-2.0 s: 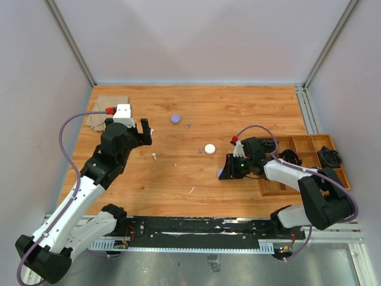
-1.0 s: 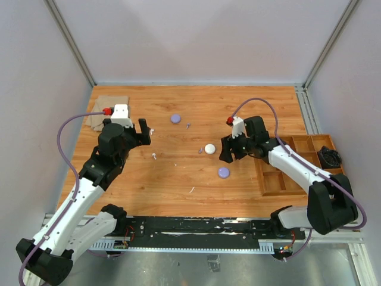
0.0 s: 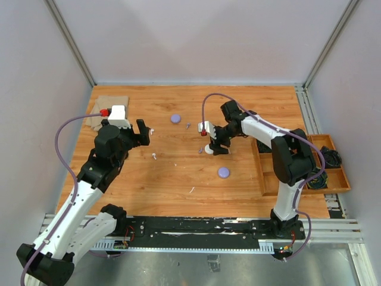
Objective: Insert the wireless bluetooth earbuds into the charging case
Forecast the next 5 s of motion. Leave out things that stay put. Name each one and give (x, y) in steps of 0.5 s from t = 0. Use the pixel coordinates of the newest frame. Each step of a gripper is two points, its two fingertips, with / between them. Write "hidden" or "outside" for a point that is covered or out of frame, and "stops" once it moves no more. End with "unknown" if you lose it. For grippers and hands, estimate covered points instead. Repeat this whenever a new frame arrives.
white charging case: (210, 149) (210, 149) (210, 150) (210, 149) (210, 148) hidden hidden (205, 144) (200, 144) (198, 144) (196, 144)
robot's left gripper: (125, 127)/(147, 127) (125, 127)/(147, 127) (126, 127)/(148, 127) (126, 127)/(148, 127) (127, 127)/(148, 127) (127, 127)/(149, 127) (138, 128)/(158, 130) (161, 137)/(175, 138) (180, 142)/(192, 144) (188, 142)/(197, 143) (192, 142)/(197, 143)
robot's right gripper: (213, 155)/(212, 142) (211, 155)/(210, 144) (212, 155)/(210, 144) (212, 156)/(211, 145) (211, 155)/(212, 145) (212, 154)/(214, 146) (212, 156)/(215, 147) (202, 150)/(207, 140) (197, 151)/(202, 140) (193, 149)/(198, 139) (191, 150)/(196, 139)

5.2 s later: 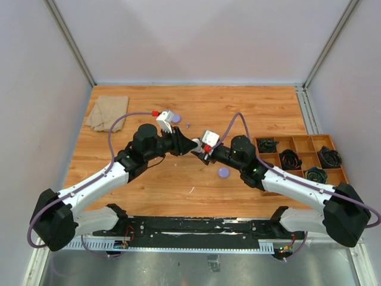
white charging case: (196, 145) (195, 144) (195, 146) (198, 151) (198, 153) (198, 154) (198, 155) (198, 154) (197, 153) (197, 153) (201, 152)
robot's left gripper: (194, 143)/(197, 143) (192, 140)/(195, 142) (195, 143)/(196, 148) (198, 150)/(198, 155) (198, 151)/(198, 156) (199, 152)/(199, 157) (196, 147)/(198, 160) (194, 141)/(198, 160) (190, 135)/(197, 153) (187, 129)/(196, 147) (181, 125)/(193, 141)
robot's right gripper: (191, 151)/(196, 140) (194, 155)/(201, 137) (197, 160)/(200, 144) (197, 161)/(198, 148) (197, 161)/(197, 152) (196, 159)/(196, 153) (196, 159)/(196, 154) (196, 160)/(196, 154) (196, 159)/(196, 154) (196, 159)/(196, 154) (200, 157)/(201, 152)

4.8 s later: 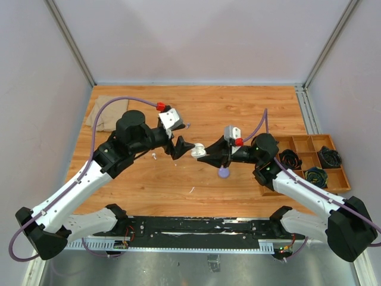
white charging case: (198, 151) (204, 153) (209, 153) stops
robot's left gripper: (185, 127)/(195, 145) (171, 131)/(187, 140) (154, 143)/(172, 143) (147, 152)/(161, 150) (149, 156)/(156, 155) (152, 153)/(158, 152) (154, 153)/(160, 152) (154, 154)/(160, 153) (154, 154)/(160, 154) (155, 155)/(158, 154) (158, 151)/(161, 150)
robot's right gripper: (198, 158)/(198, 152) (203, 159)/(205, 155) (207, 159)/(210, 155) stops

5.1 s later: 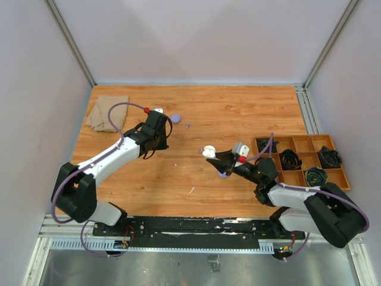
white charging case: (209, 152) (209, 151) (208, 147) (208, 145) (209, 144) (210, 144) (210, 144) (210, 144) (210, 144) (210, 144) (212, 147)
robot's left gripper: (162, 144)/(165, 144) (175, 139)/(178, 139) (183, 137)/(187, 137) (196, 138)/(199, 138) (206, 140)/(210, 141) (210, 140)/(213, 142) (209, 140)/(212, 141) (210, 141)/(213, 142) (209, 141)/(215, 144) (199, 139)/(212, 144) (174, 134)/(192, 137)
robot's right gripper: (207, 158)/(209, 153) (207, 156)/(209, 152) (206, 153)/(209, 148) (205, 150)/(208, 146) (205, 149)/(208, 145) (205, 149)/(208, 144) (206, 149)/(208, 144) (206, 149)/(208, 144) (206, 149)/(208, 144) (206, 149)/(209, 144) (209, 153)/(212, 148)

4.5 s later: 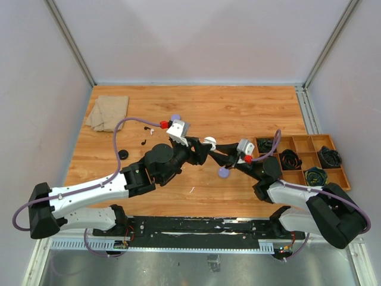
white charging case: (210, 144) (212, 147) (214, 149) stops
white earbud: (152, 131) hidden hidden (152, 131) (152, 131) (153, 132) (155, 138) (161, 149) (168, 164) (169, 173) (169, 173)
robot's left gripper: (199, 139)/(212, 144) (173, 134)/(192, 136) (153, 128)/(171, 127) (146, 125)/(158, 123) (147, 127)/(156, 126) (150, 129)/(156, 129) (152, 132)/(155, 132) (160, 146)/(163, 146) (170, 165)/(173, 165) (166, 170)/(173, 171) (163, 170)/(170, 171)
robot's right gripper: (206, 149)/(209, 144) (209, 153)/(212, 149) (211, 155)/(214, 150) stops

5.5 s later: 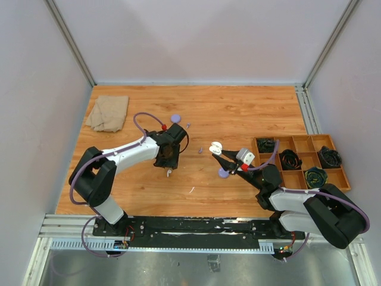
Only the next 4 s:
white earbud: (169, 173) (169, 173) (168, 173) (168, 173) hidden hidden (196, 135) (202, 138) (207, 141)
robot's left gripper: (165, 167)/(173, 168) (166, 169)/(174, 169) (167, 171)/(173, 171) (168, 171)/(172, 171) (172, 161)/(175, 161) (184, 141)/(188, 141) (193, 132)/(196, 134) (203, 138)/(205, 141) (208, 139)/(210, 143)
robot's right gripper: (213, 153)/(216, 149) (213, 153)/(216, 149) (213, 153)/(216, 149) (212, 153)/(215, 149) (212, 154)/(215, 150) (210, 151)/(213, 146) (209, 150)/(211, 145) (206, 149)/(209, 144) (206, 150)/(208, 145)

